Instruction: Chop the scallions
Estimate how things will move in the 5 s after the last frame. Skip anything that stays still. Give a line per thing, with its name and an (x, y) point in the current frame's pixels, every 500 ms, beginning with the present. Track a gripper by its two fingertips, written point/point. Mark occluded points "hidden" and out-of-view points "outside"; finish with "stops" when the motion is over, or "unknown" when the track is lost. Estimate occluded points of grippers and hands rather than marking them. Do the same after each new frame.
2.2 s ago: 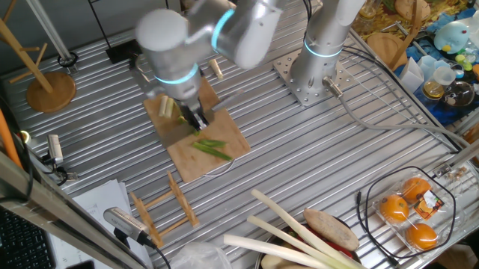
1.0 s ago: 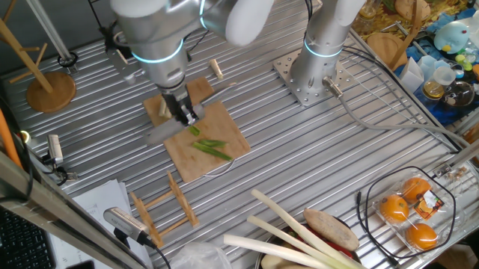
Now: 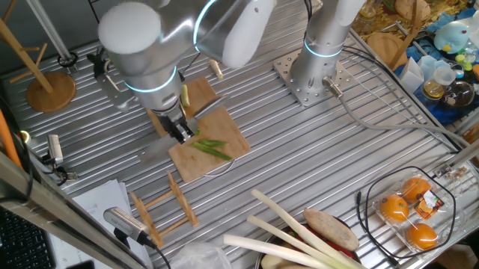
steel kitchen knife: (180, 134) (180, 144) (180, 154) (174, 166) (170, 170) (169, 171) (168, 172) (168, 172) (168, 173) (167, 173) (164, 177)
gripper: (182, 138)/(182, 138) (183, 139)/(183, 138) (182, 159)/(182, 159) (173, 174)/(172, 174) (169, 178)/(169, 177) (168, 178)/(168, 178) (168, 179)/(167, 178) (168, 180)/(167, 180) (168, 180)/(168, 179) (167, 181)/(167, 181) (165, 183)/(164, 183)

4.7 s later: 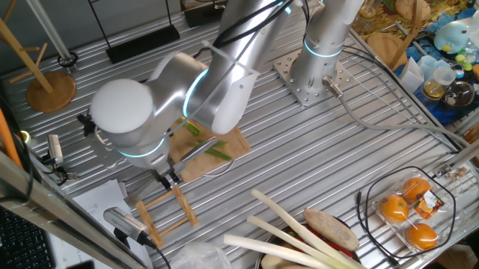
steel kitchen knife: (167, 173) (161, 180) (164, 179) (163, 180) (162, 184) stops
gripper: (168, 180)/(168, 179) (162, 186)/(161, 186) (163, 185)/(163, 185) (162, 186)/(162, 186) (162, 189)/(162, 189) (162, 190)/(161, 190) (162, 190)/(161, 190) (162, 191)/(161, 191) (162, 191)/(162, 191) (162, 193)/(161, 191) (163, 193)/(159, 188)

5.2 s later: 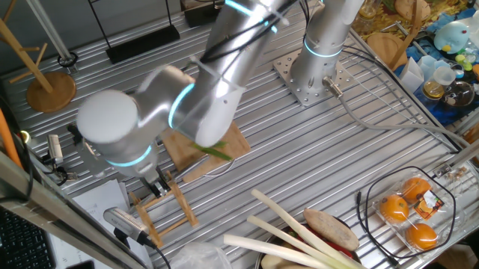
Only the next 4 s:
gripper: (162, 190)/(158, 185) (163, 186)/(160, 181) (163, 168)/(161, 165) (174, 144)/(174, 144) (187, 137)/(187, 137) (195, 132)/(195, 132) (201, 121)/(201, 121) stops

